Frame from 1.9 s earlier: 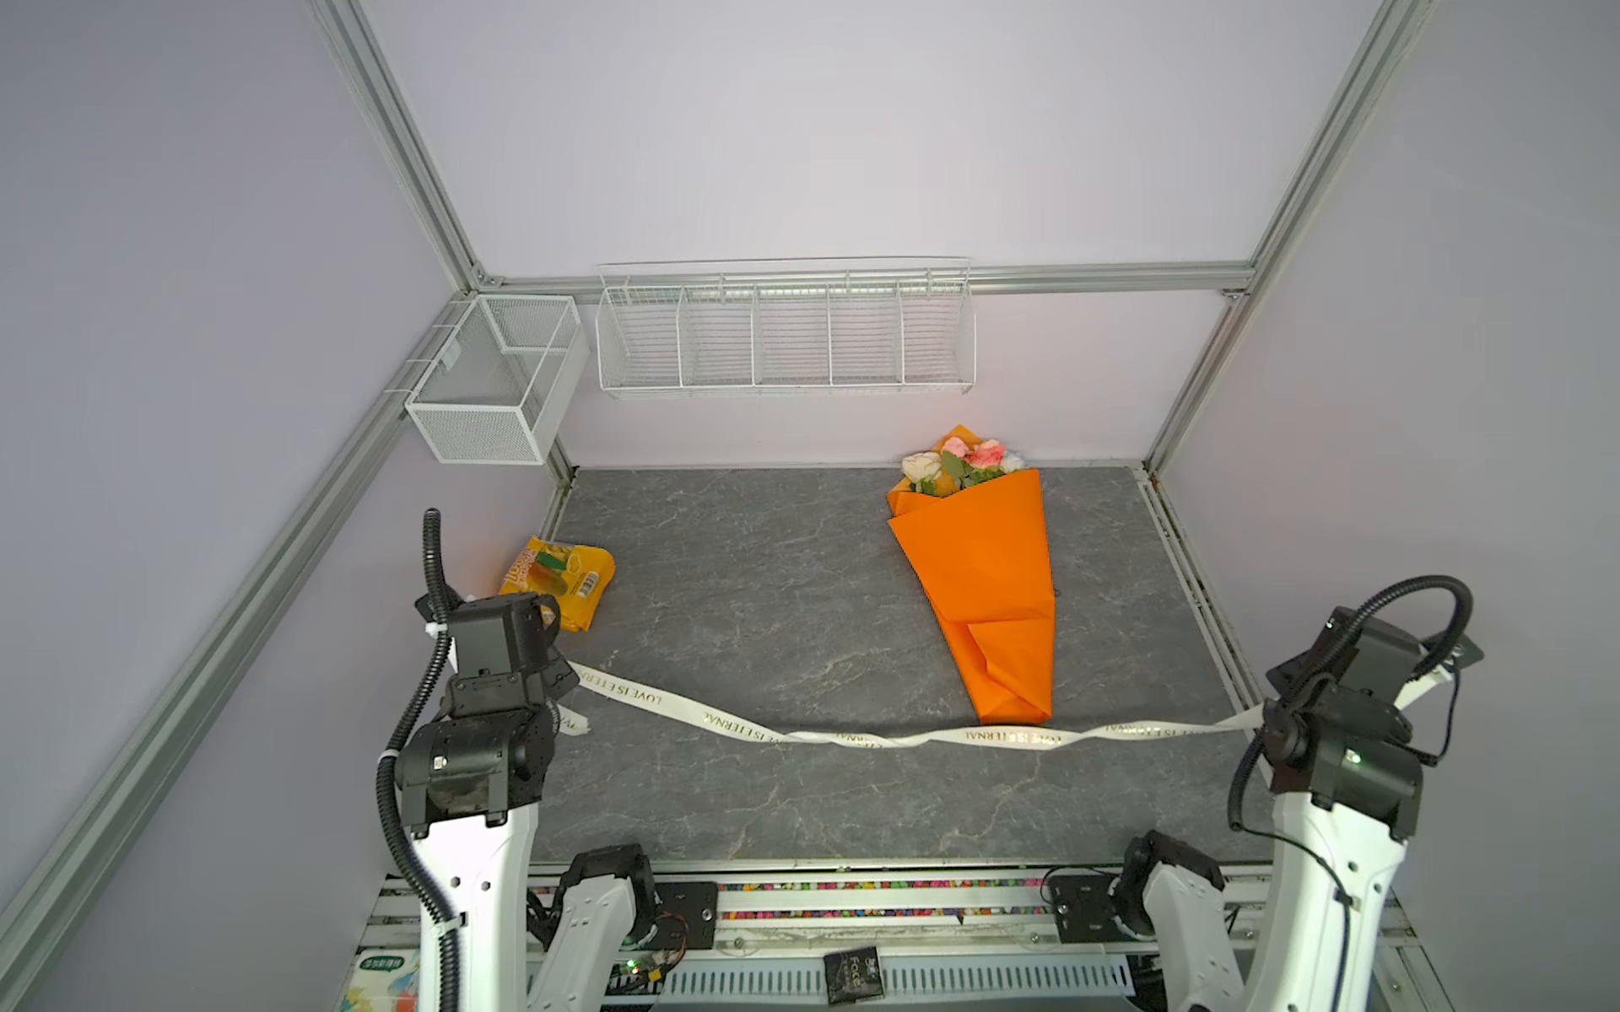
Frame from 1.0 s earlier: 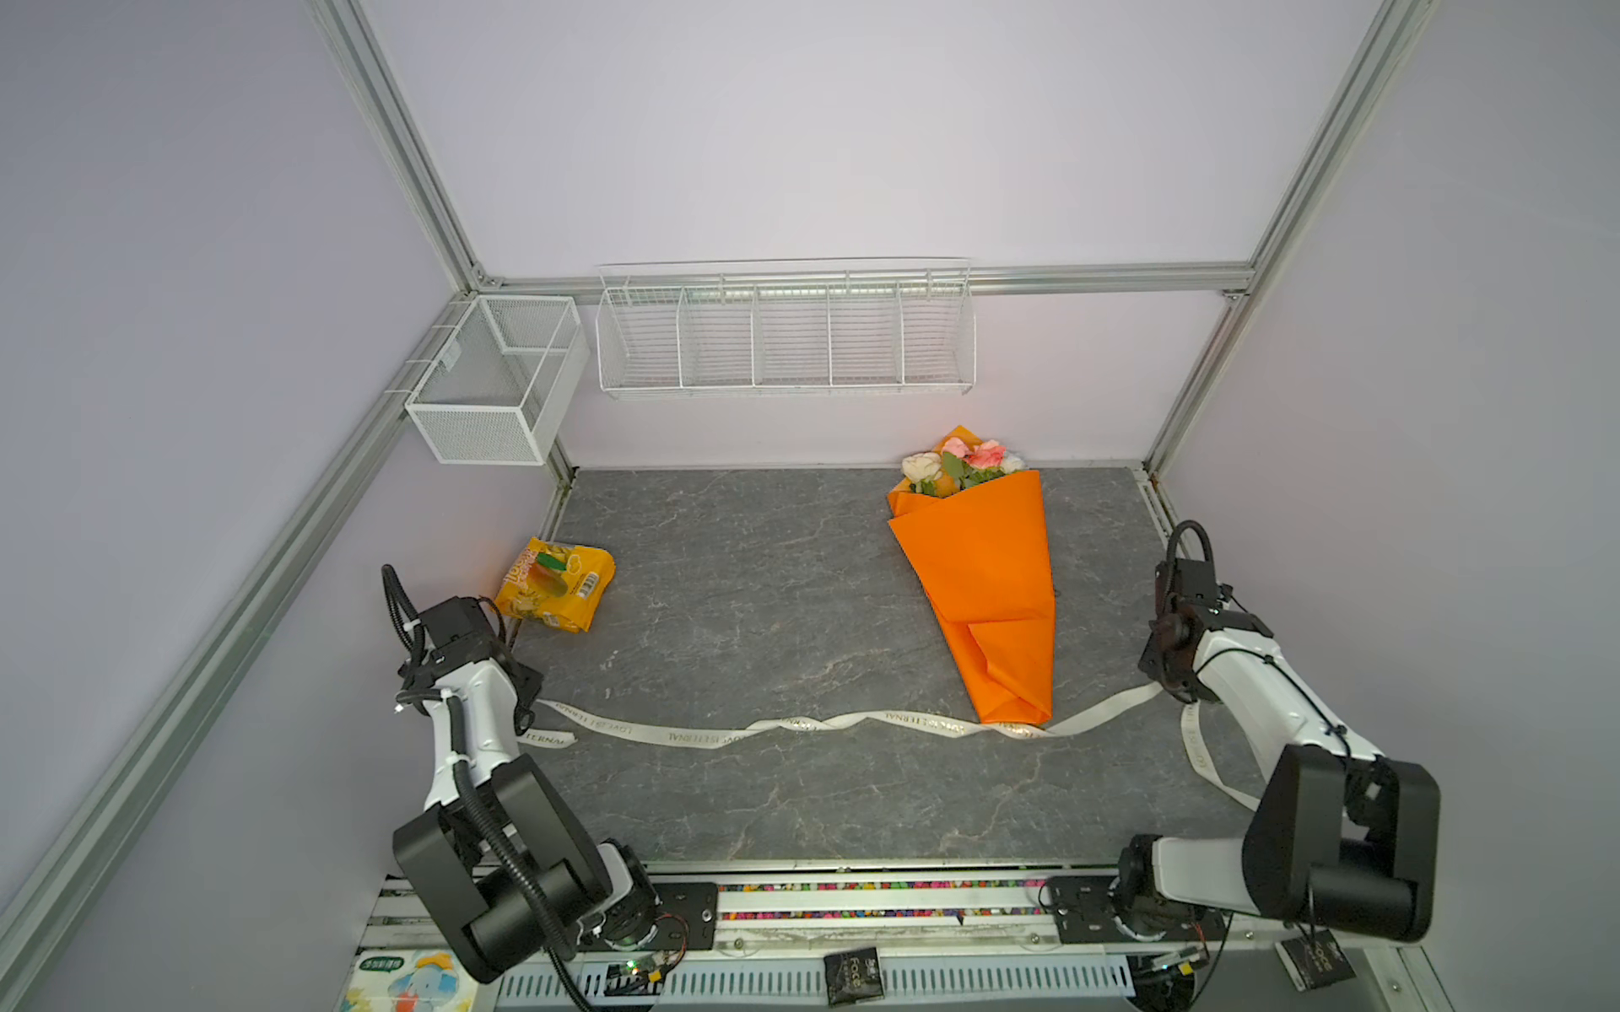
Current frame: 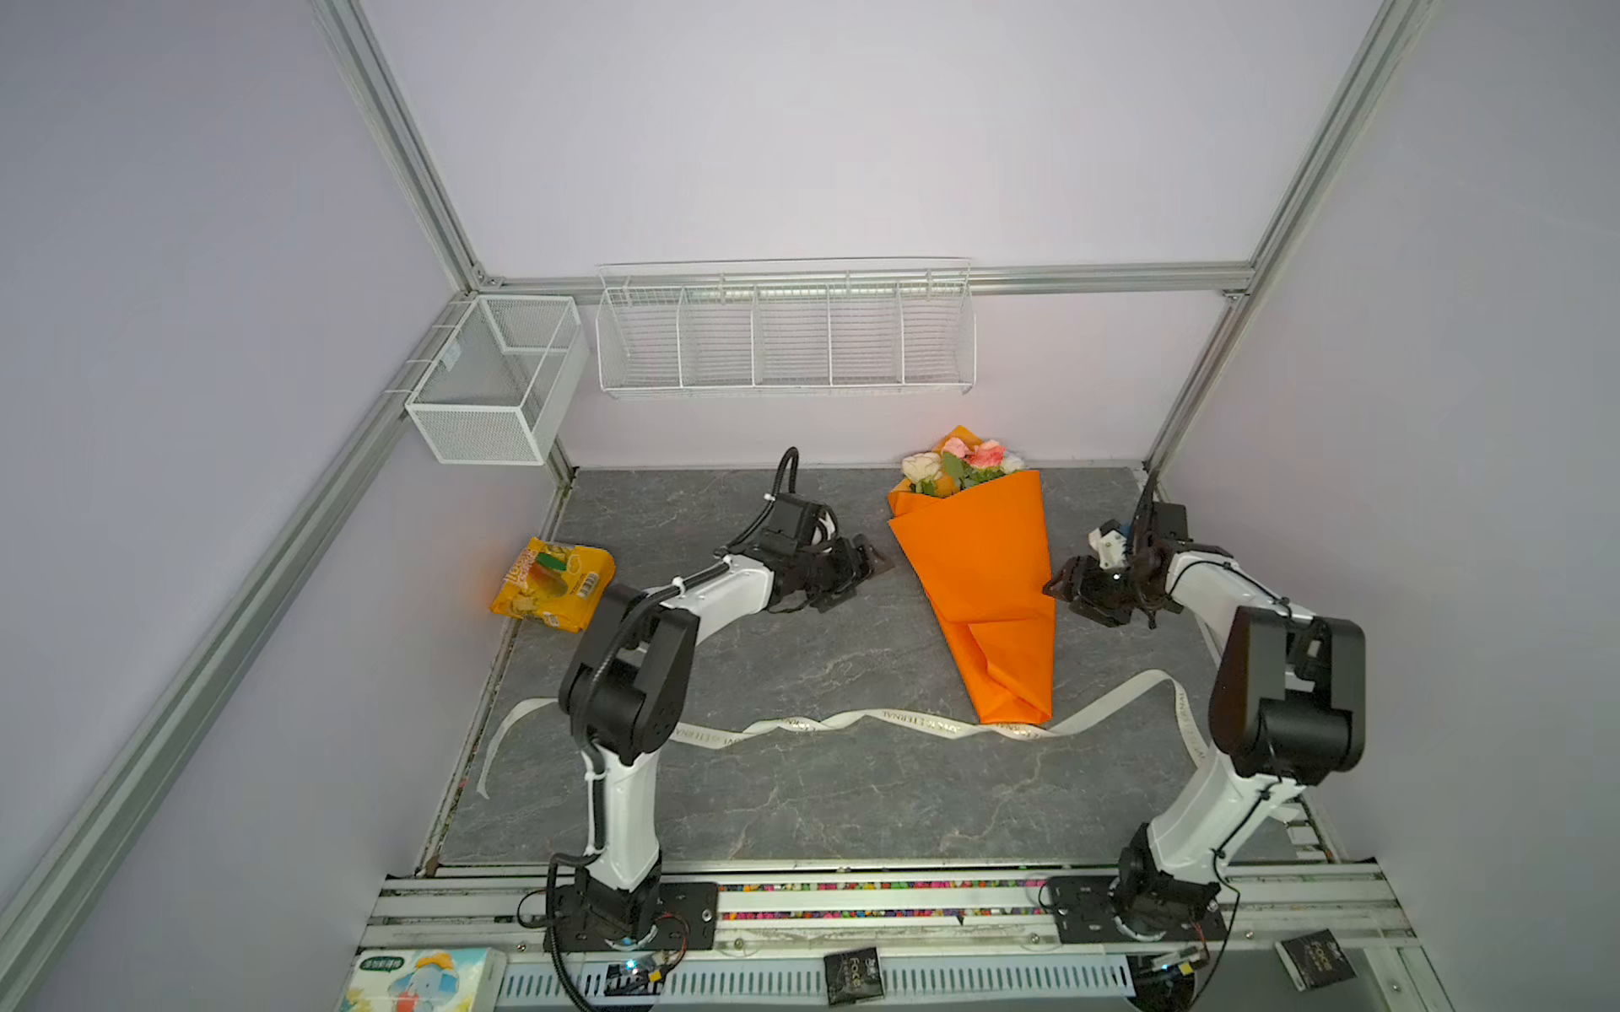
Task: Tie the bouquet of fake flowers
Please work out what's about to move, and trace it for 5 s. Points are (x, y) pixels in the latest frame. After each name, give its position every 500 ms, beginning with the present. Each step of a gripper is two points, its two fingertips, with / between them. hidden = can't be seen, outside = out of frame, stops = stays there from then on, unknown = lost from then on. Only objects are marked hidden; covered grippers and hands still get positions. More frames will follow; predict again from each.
orange-wrapped flower bouquet: (982, 567) (982, 567) (980, 568) (974, 570) (968, 572) (952, 579) (915, 620) (879, 673) (872, 669) (868, 626) (868, 645)
cream printed ribbon: (891, 716) (891, 716) (891, 716) (891, 718) (891, 719) (891, 722) (891, 725) (891, 726) (889, 712) (881, 679) (881, 681)
left gripper: (876, 546)/(888, 567) (904, 529)/(918, 546) (921, 519)/(935, 533) (921, 520)/(930, 532) (919, 522)/(924, 532) (901, 530)/(906, 541) (865, 568)/(869, 579) (829, 624)/(831, 637) (820, 628)/(820, 641) (820, 585)/(820, 598) (818, 600)/(820, 612)
right gripper: (1058, 567)/(1043, 592) (1045, 541)/(1029, 559) (1032, 528)/(1016, 540) (1018, 533)/(1006, 544) (1006, 535)/(996, 545) (995, 537)/(985, 547) (963, 573)/(953, 583) (925, 624)/(916, 634) (918, 624)/(910, 634) (923, 582)/(916, 593) (924, 597)/(916, 607)

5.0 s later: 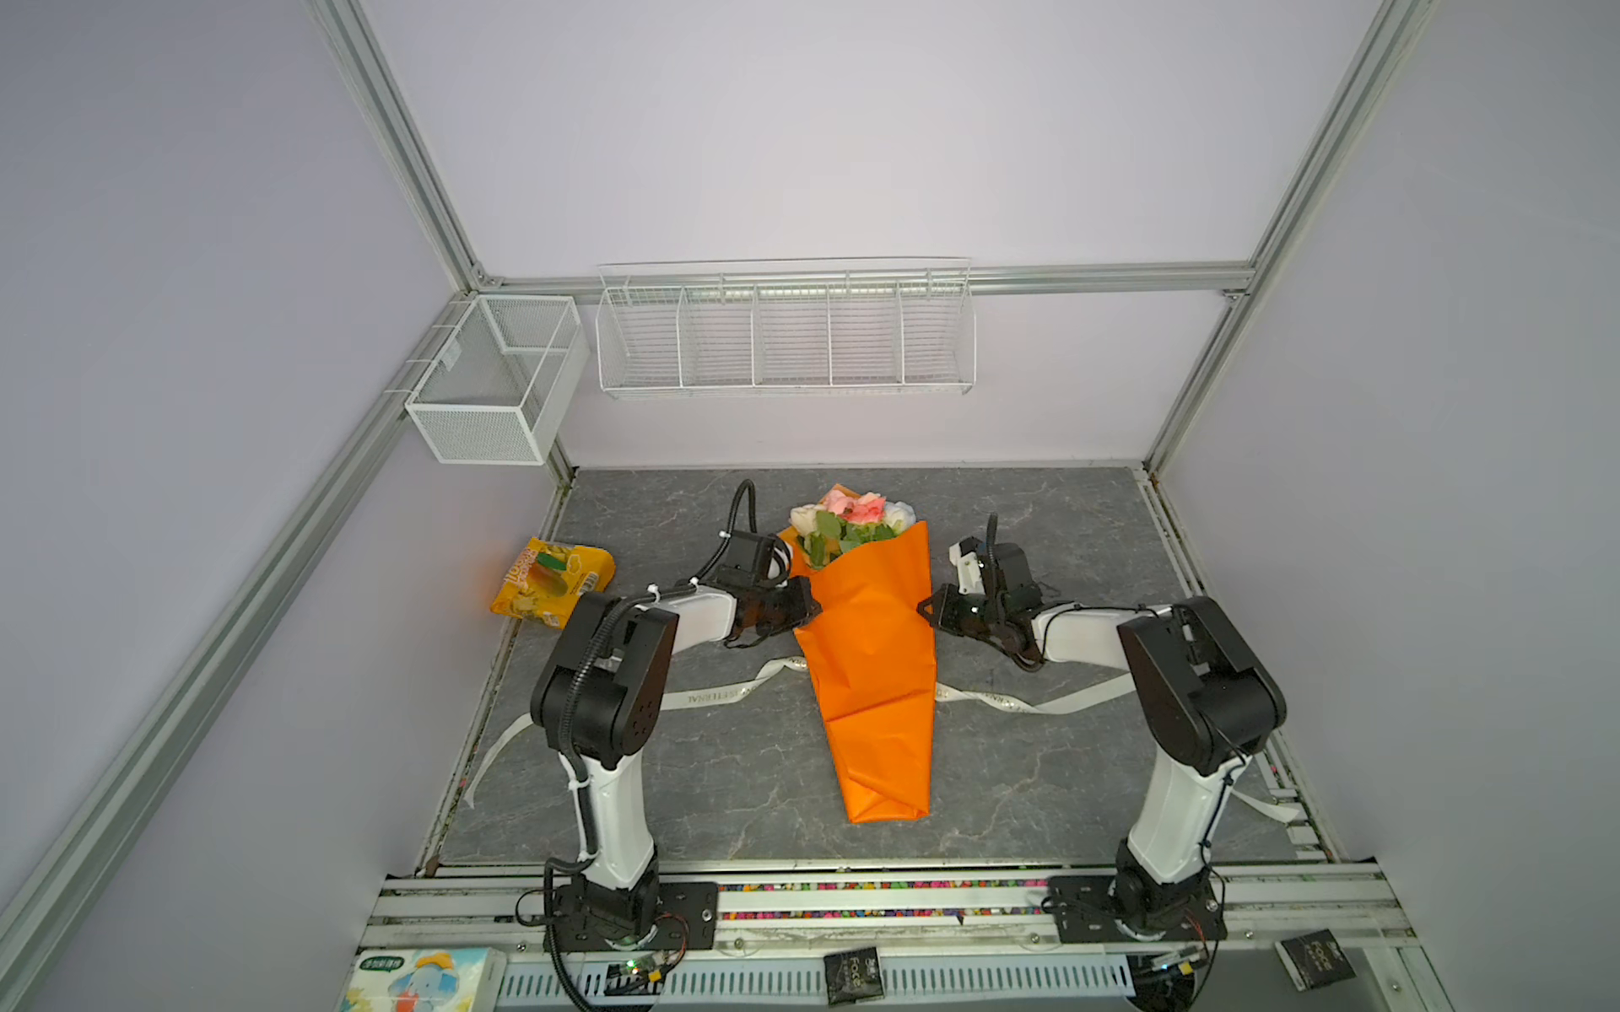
left gripper: (818, 600)/(820, 612) (820, 610)/(820, 622) (815, 610)/(818, 622) (815, 617)/(818, 630) (784, 615)/(793, 637) (732, 607)/(752, 645) (629, 658)/(636, 688) (604, 667)/(591, 700) (597, 663)/(588, 688) (585, 656)/(580, 668) (582, 643)/(576, 657)
right gripper: (924, 597)/(916, 607) (926, 607)/(919, 617) (929, 622)/(921, 632) (931, 633)/(923, 645) (981, 635)/(969, 657) (1063, 630)/(1043, 668) (1089, 663)/(1073, 693) (1091, 676)/(1075, 699) (1111, 677)/(1096, 694) (1141, 656)/(1140, 676) (1145, 630)/(1163, 662)

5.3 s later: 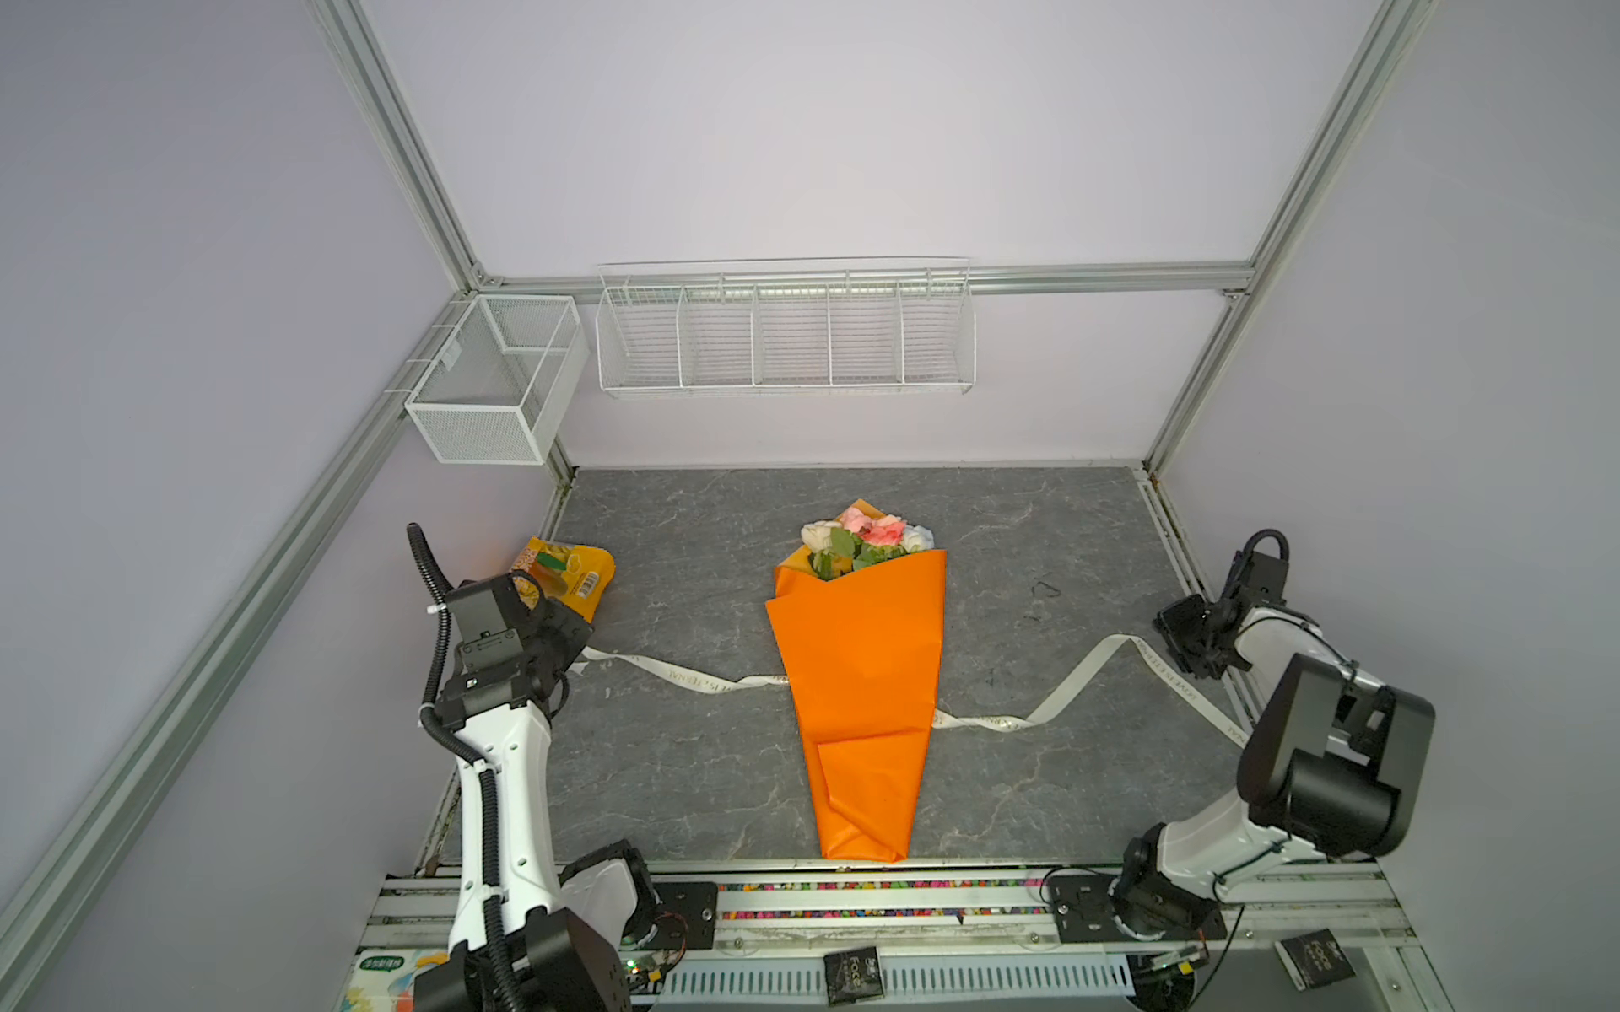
cream printed ribbon: (876, 701) (876, 700) (876, 699) (876, 698) (876, 683) (825, 665) (810, 678) (821, 685) stops
left gripper: (590, 640)/(582, 655) (603, 639)/(596, 654) (617, 638)/(609, 654) (630, 638)/(623, 653) (711, 584)/(716, 600) (676, 610)/(681, 625) (726, 595)/(737, 607) (800, 628)/(811, 637) (862, 661)/(875, 666) (856, 686)/(868, 688) (848, 686)/(861, 686)
right gripper: (1154, 620)/(1172, 653) (1143, 617)/(1158, 647) (1132, 615)/(1145, 641) (1121, 612)/(1131, 635) (1043, 526)/(1038, 541) (747, 595)/(752, 610) (835, 617)/(853, 645) (892, 634)/(910, 667) (937, 648)/(955, 685) (904, 653)/(919, 678) (901, 650)/(916, 676)

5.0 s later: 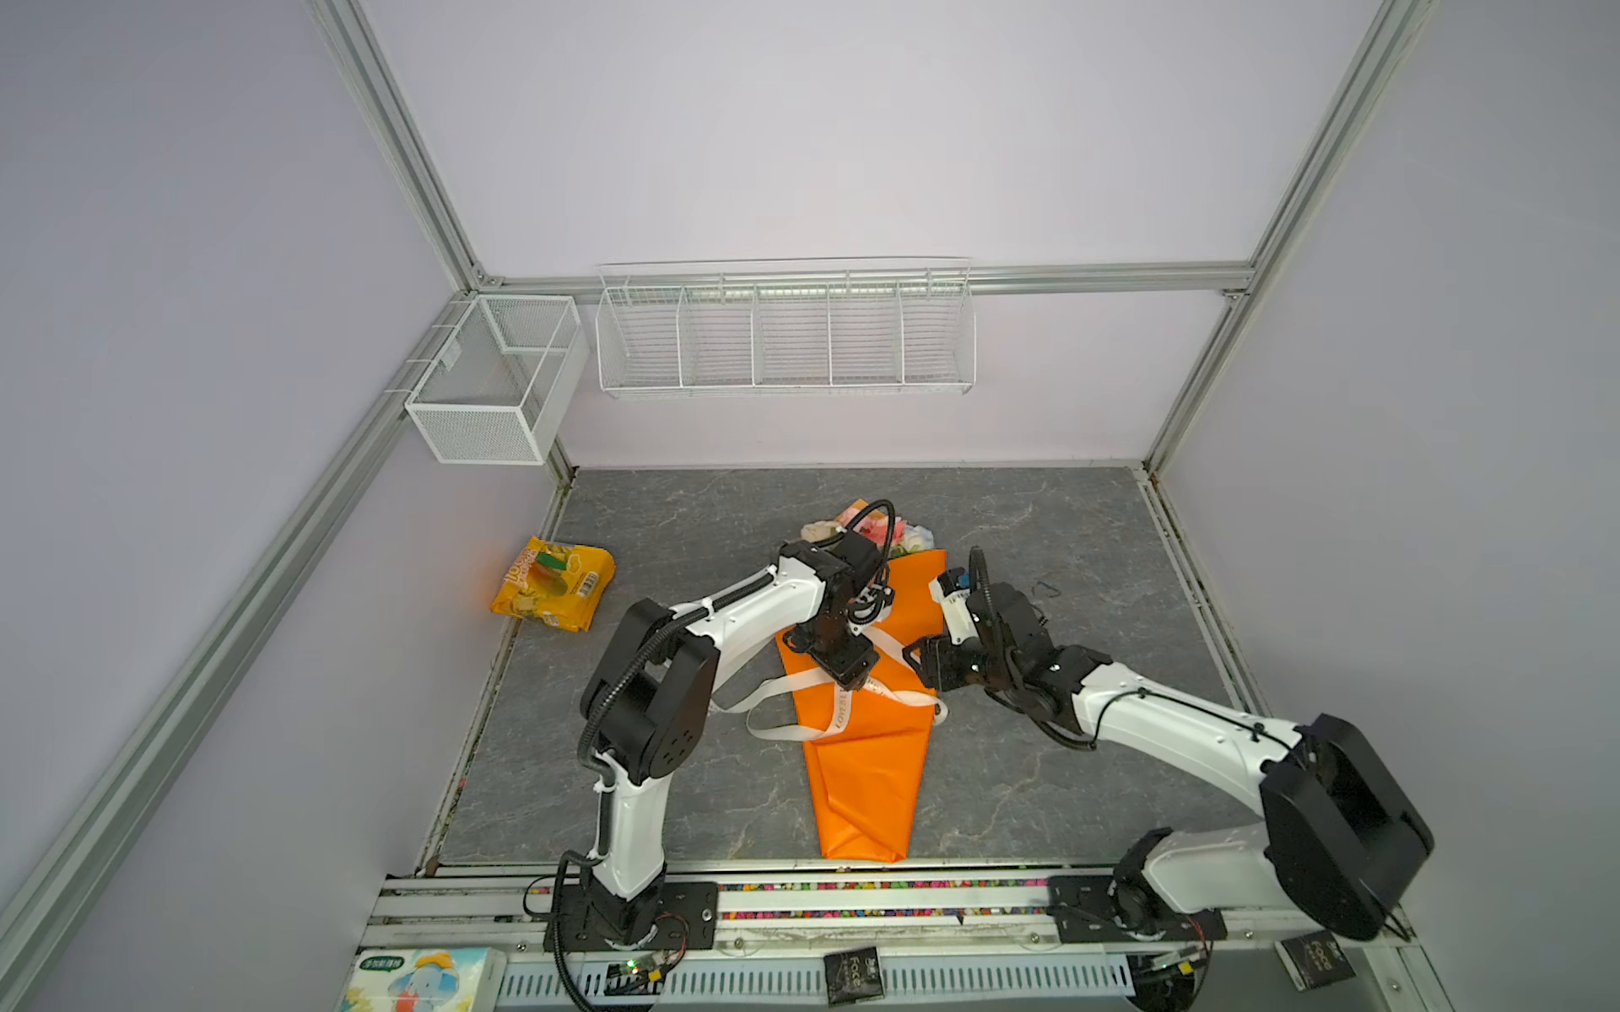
left gripper: (848, 686)/(861, 686) (833, 686)/(848, 686) (835, 676)/(850, 676) (821, 669)/(836, 665) (802, 658)/(818, 653) (823, 658)/(840, 650) (839, 665)/(856, 656) stops
right gripper: (901, 650)/(916, 676) (906, 650)/(921, 676) (899, 650)/(914, 676) (852, 676)/(869, 697) (838, 686)/(856, 706) (853, 657)/(867, 671) (861, 644)/(872, 657) (859, 638)/(868, 650) (856, 631)/(863, 643) (861, 629)/(869, 643) (880, 644)/(891, 659)

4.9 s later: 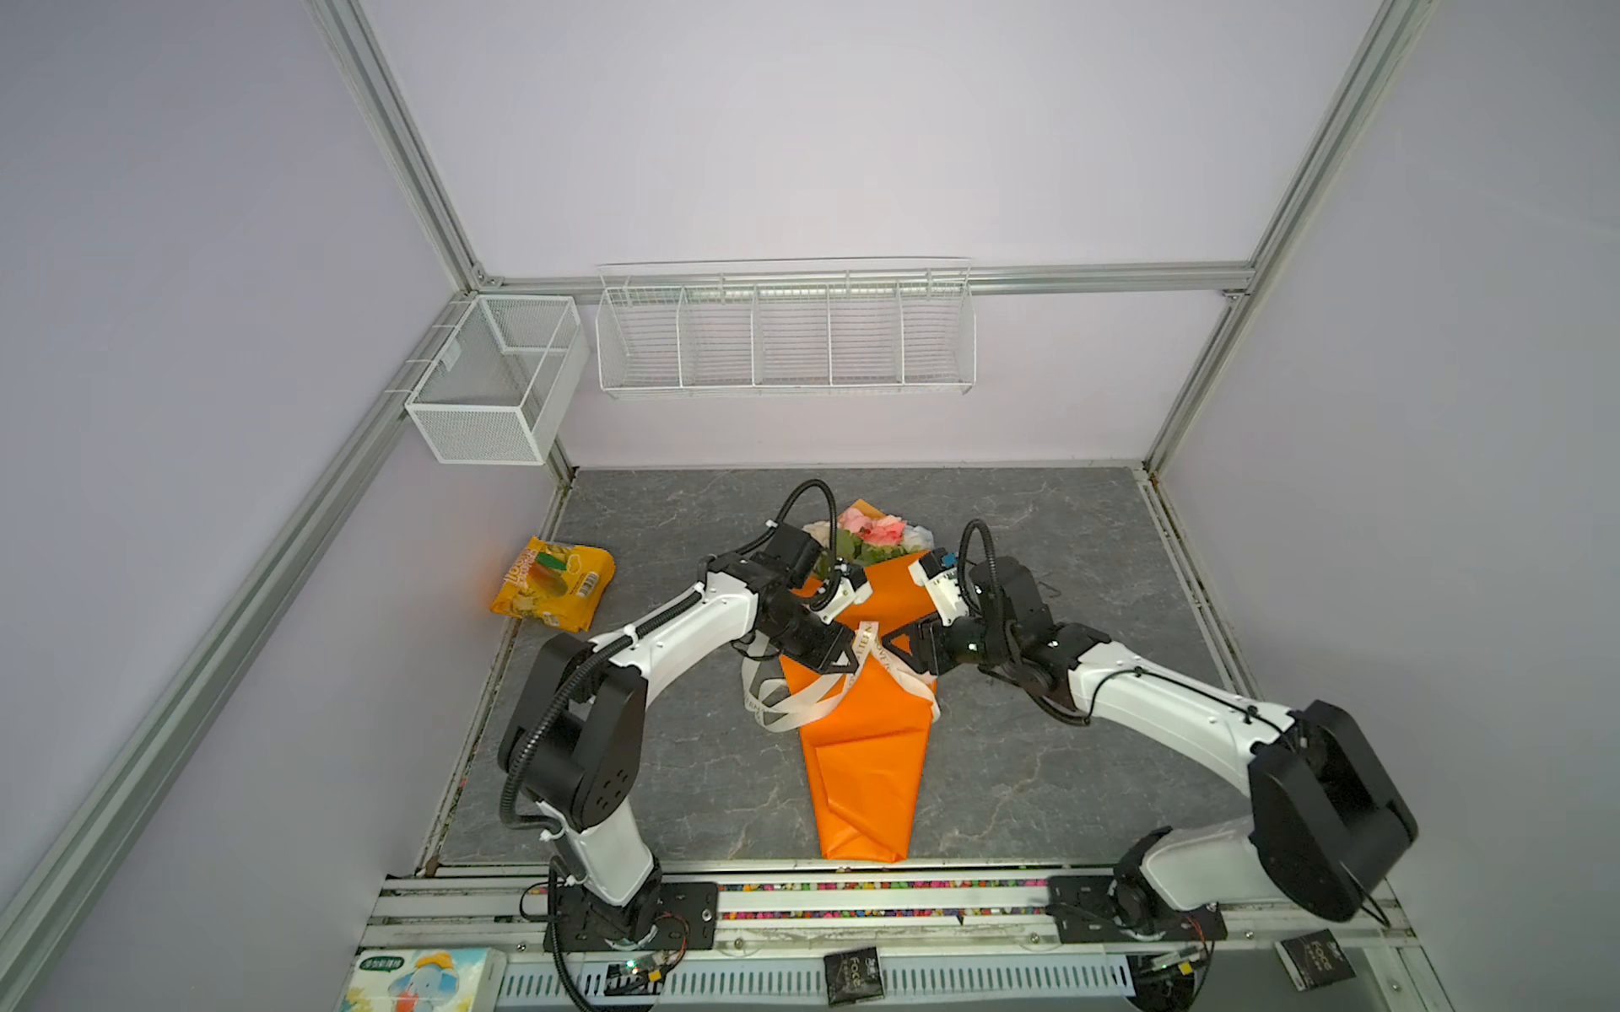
left gripper: (845, 673)/(858, 663) (843, 673)/(856, 663) (837, 664)/(850, 656) (834, 659)/(849, 649) (842, 665)/(856, 655) (843, 670)/(856, 660) (843, 668)/(856, 658) (833, 665)/(848, 655) (829, 657)/(844, 643) (765, 669)/(772, 648) (742, 686)/(749, 663)
right gripper: (881, 638)/(891, 653) (876, 670)/(891, 686) (859, 658)/(871, 671) (875, 681)/(885, 694) (894, 684)/(907, 701) (894, 716)/(909, 734) (866, 716)/(881, 741) (866, 724)/(881, 746) (918, 713)/(932, 742) (933, 711)/(946, 743) (934, 711)/(947, 744)

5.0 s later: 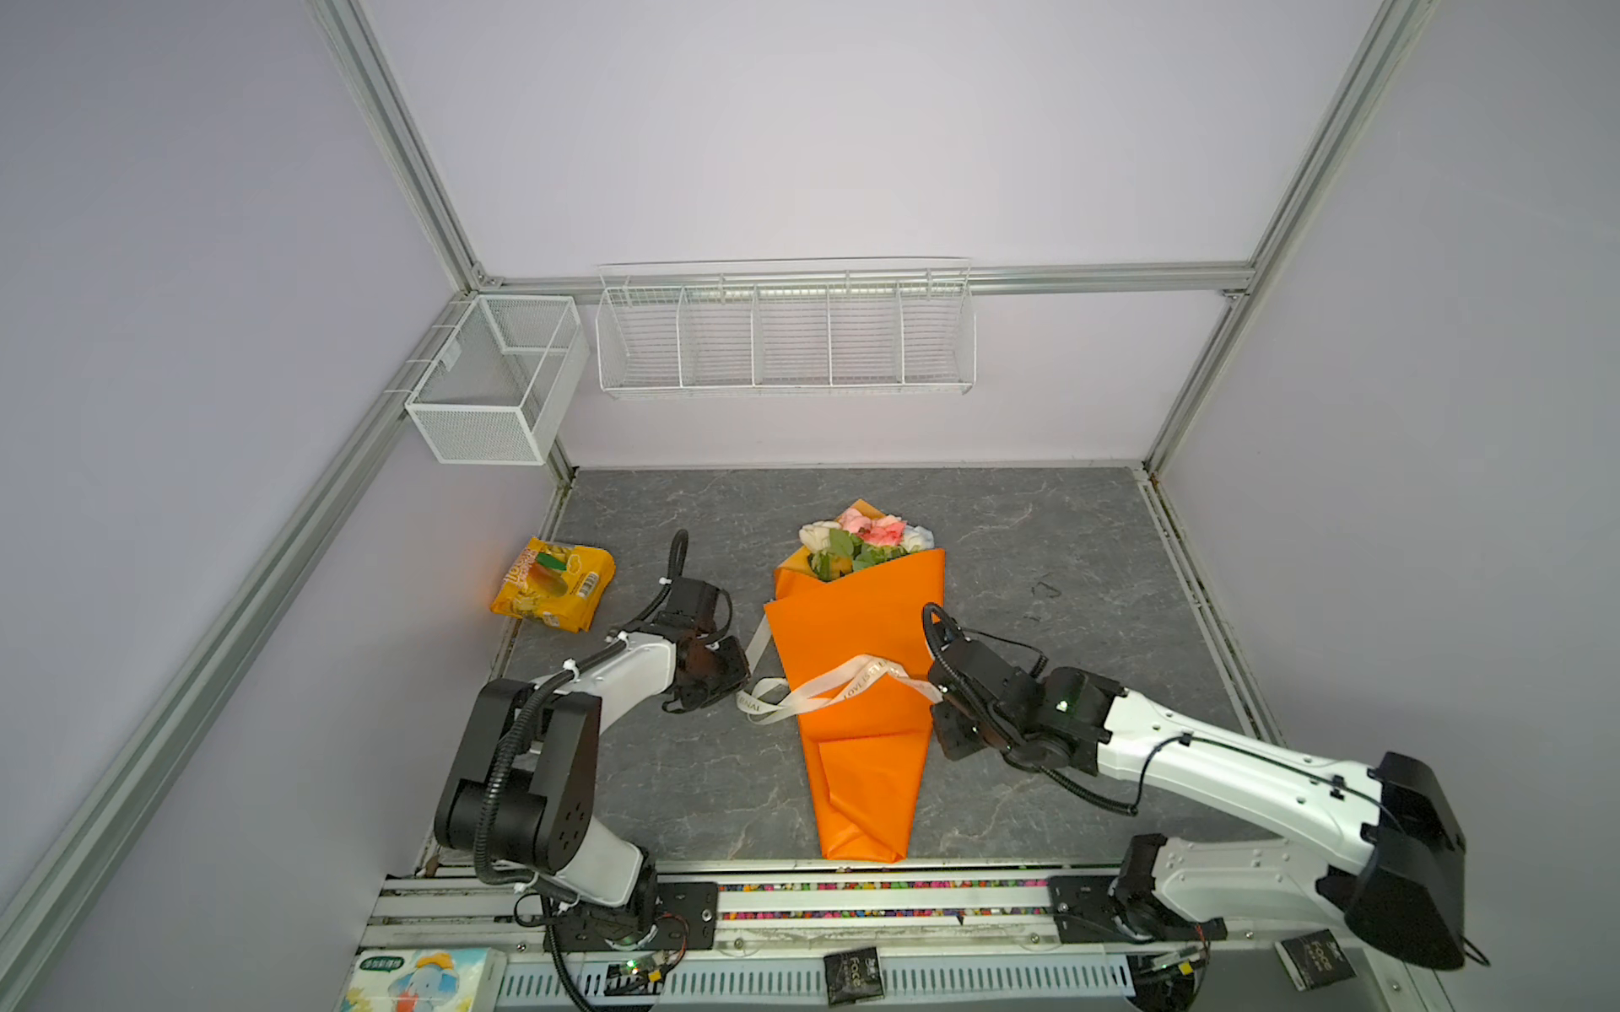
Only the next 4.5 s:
cream printed ribbon: (835, 681) (856, 698) (876, 698) (883, 696) (878, 696) (878, 696) (862, 696) stops
left gripper: (742, 686)/(749, 663) (732, 676)/(739, 660) (719, 686)/(729, 670) (744, 693)/(752, 676) (739, 683)/(744, 658) (734, 681)/(724, 648) (739, 682)/(731, 651) (746, 690)/(743, 661) (754, 701)/(757, 676) (761, 712)/(771, 690)
right gripper: (934, 711)/(947, 744) (992, 683)/(1000, 706) (1086, 678)/(1091, 693) (1091, 658)/(1088, 670) (997, 670)/(1023, 701) (967, 653)/(987, 708) (967, 653)/(978, 687) stops

